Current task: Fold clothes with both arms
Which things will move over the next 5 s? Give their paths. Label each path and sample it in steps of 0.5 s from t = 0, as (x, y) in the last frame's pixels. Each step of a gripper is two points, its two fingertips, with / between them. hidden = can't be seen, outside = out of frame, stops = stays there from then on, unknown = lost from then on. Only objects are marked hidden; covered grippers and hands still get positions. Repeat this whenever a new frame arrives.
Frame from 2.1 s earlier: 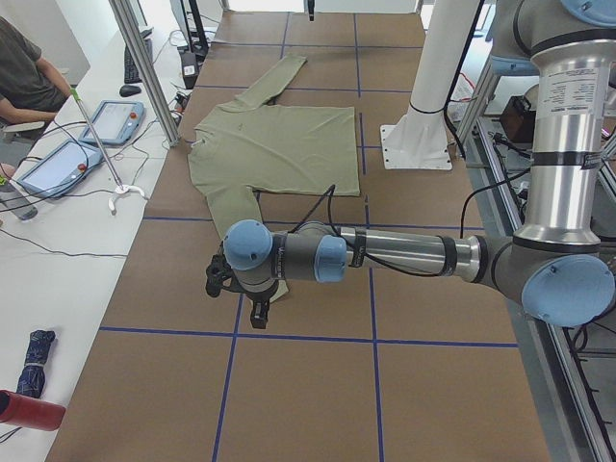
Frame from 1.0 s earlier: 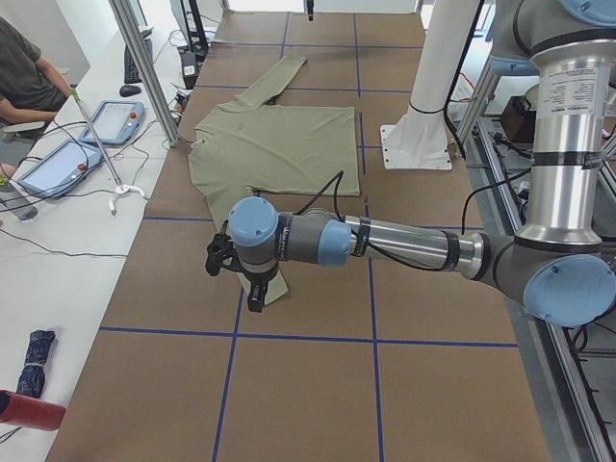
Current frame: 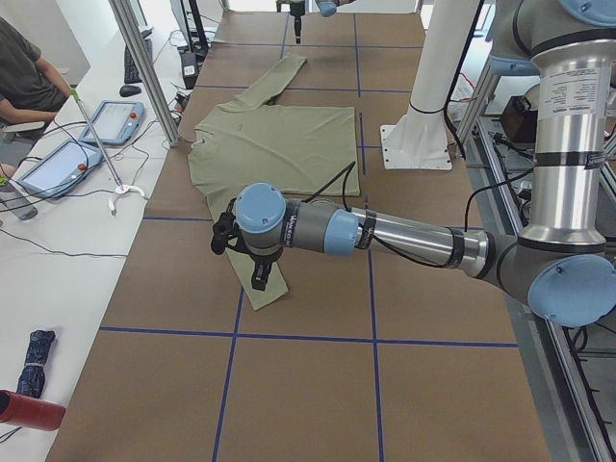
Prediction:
robot's left gripper: (263, 281)/(272, 247) (262, 275)/(272, 241) (262, 271)/(272, 238) (262, 270)/(272, 237) (262, 268)/(272, 235) (262, 266)/(273, 233) (263, 264)/(274, 232) (263, 260)/(275, 228) (263, 257)/(275, 224) stops
robot's right gripper: (299, 45)/(300, 39) (293, 53)/(297, 47) (292, 55)/(296, 49) (288, 56)/(292, 50) (289, 57)/(292, 51) (289, 57)/(291, 54) (288, 56)/(288, 55) (282, 54)/(282, 53) (264, 63)/(265, 63) (253, 101)/(253, 101) (257, 151)/(257, 151)

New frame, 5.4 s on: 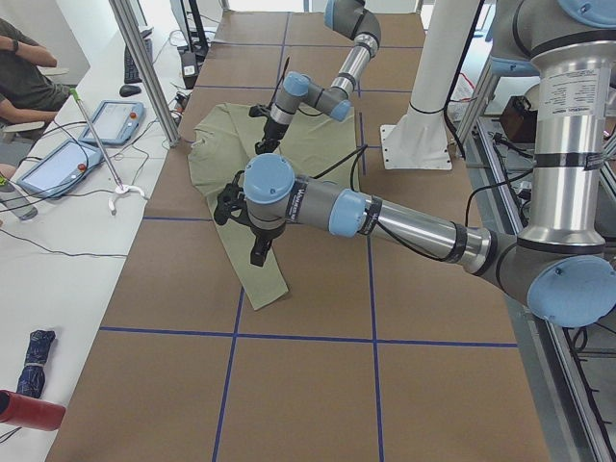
robot's left gripper: (261, 257)/(273, 225) (262, 254)/(273, 222) (244, 278)/(252, 248) (242, 302)/(248, 276) (241, 307)/(246, 283) (245, 308)/(249, 287) (251, 311)/(255, 291) (257, 312)/(260, 296) (260, 299)/(260, 299) (262, 250)/(263, 250) (260, 157)/(260, 156)
robot's right gripper: (259, 165)/(259, 165) (255, 164)/(264, 161) (265, 132)/(279, 129) (276, 103)/(286, 100) (279, 95)/(289, 92) (279, 93)/(289, 91) (279, 93)/(289, 90) (280, 92)/(290, 89) (281, 90)/(291, 88) (283, 85)/(293, 83) (287, 61)/(294, 57)

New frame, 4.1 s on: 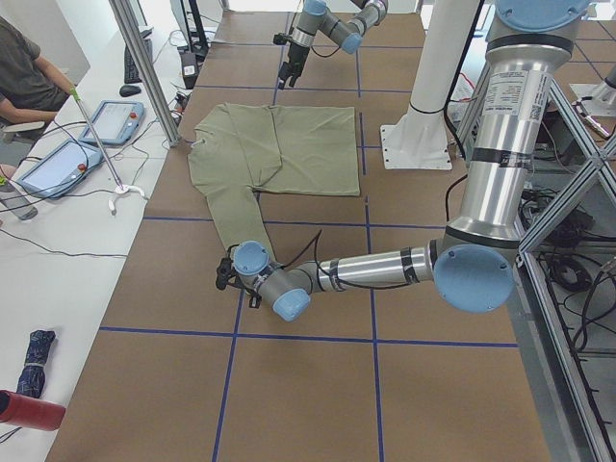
olive green long-sleeve shirt: (267, 165) (268, 160) (269, 156) (271, 153) (274, 150) stops
robot's left gripper: (260, 293)/(260, 292) (261, 229)/(261, 228) (261, 133)/(261, 133) (269, 85)/(269, 85) (281, 90)/(279, 85) (292, 97)/(285, 77) (289, 119)/(287, 96) (293, 130)/(292, 106) stops
robot's right gripper: (281, 91)/(291, 88) (285, 81)/(294, 78) (288, 54)/(295, 49) (292, 43)/(298, 38) (291, 44)/(297, 39) (287, 55)/(296, 50) (306, 85)/(316, 81) (339, 93)/(350, 88) (355, 105)/(366, 100) (350, 108)/(361, 103) (348, 110)/(359, 104)

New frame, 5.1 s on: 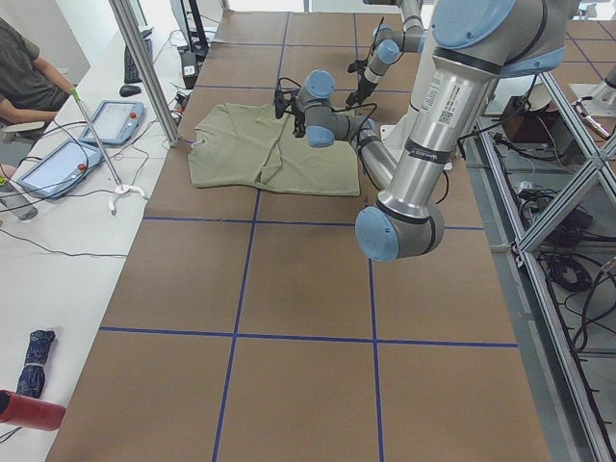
robot's left gripper: (294, 133)/(293, 110) (294, 132)/(293, 109) (294, 133)/(293, 109) (294, 133)/(293, 110) (294, 133)/(293, 110) (300, 141)/(296, 120) (329, 164)/(321, 146) (348, 186)/(340, 171) (355, 194)/(348, 181) (356, 195)/(352, 188) (355, 187)/(355, 187)

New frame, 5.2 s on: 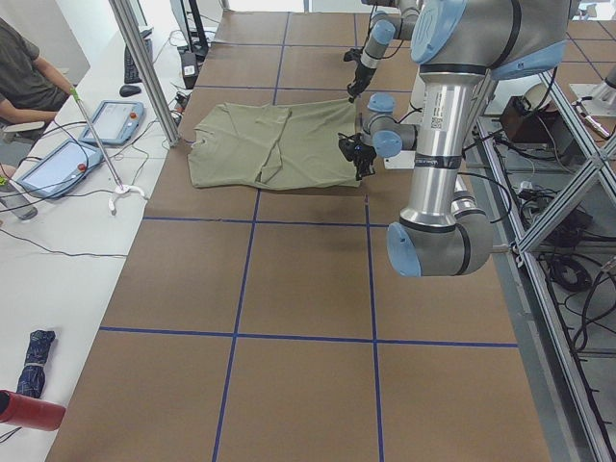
olive green long-sleeve shirt: (276, 145) (274, 145) (271, 145) (269, 145) (263, 144) (260, 144) stops
robot's left gripper: (358, 179)/(358, 179) (374, 150)/(373, 150) (351, 121)/(350, 121) (293, 125)/(293, 124) (249, 148)/(248, 147) (228, 165)/(228, 164) (221, 178)/(221, 177) (221, 184)/(221, 180) (221, 179)/(220, 167) (221, 172)/(220, 160) (222, 173)/(220, 161)
robot's right gripper: (352, 102)/(352, 101) (358, 82)/(358, 82) (342, 61)/(342, 61) (303, 69)/(303, 68) (261, 84)/(261, 84) (237, 95)/(238, 95) (233, 99)/(234, 99) (234, 103)/(237, 101) (236, 101)/(243, 98) (271, 102)/(280, 100) (284, 102)/(294, 100)

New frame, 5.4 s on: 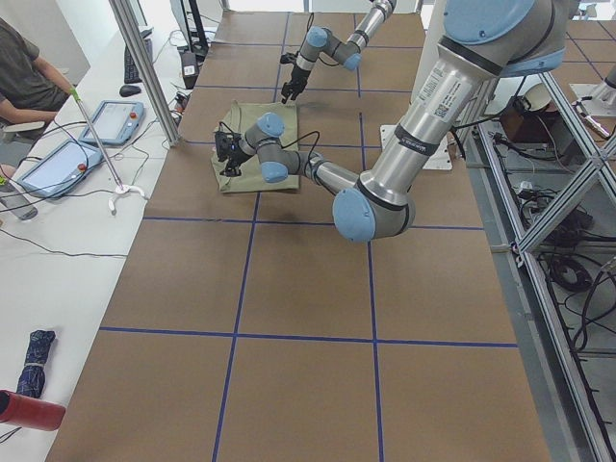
olive green long-sleeve shirt: (258, 146) (263, 144) (267, 142) (278, 137) (306, 126) (324, 119) stops
robot's left gripper: (222, 174)/(221, 162) (222, 173)/(221, 161) (223, 173)/(221, 161) (225, 169)/(224, 156) (238, 162)/(237, 149) (261, 149)/(259, 137) (297, 145)/(294, 131) (310, 157)/(304, 145) (314, 164)/(307, 152) (314, 167)/(308, 155) (313, 166)/(309, 159)
robot's right gripper: (284, 104)/(293, 102) (287, 104)/(292, 103) (294, 98)/(294, 98) (323, 91)/(323, 91) (362, 89)/(362, 89) (388, 91)/(389, 91) (384, 90)/(389, 87) (350, 76)/(361, 73) (345, 74)/(357, 72) stops

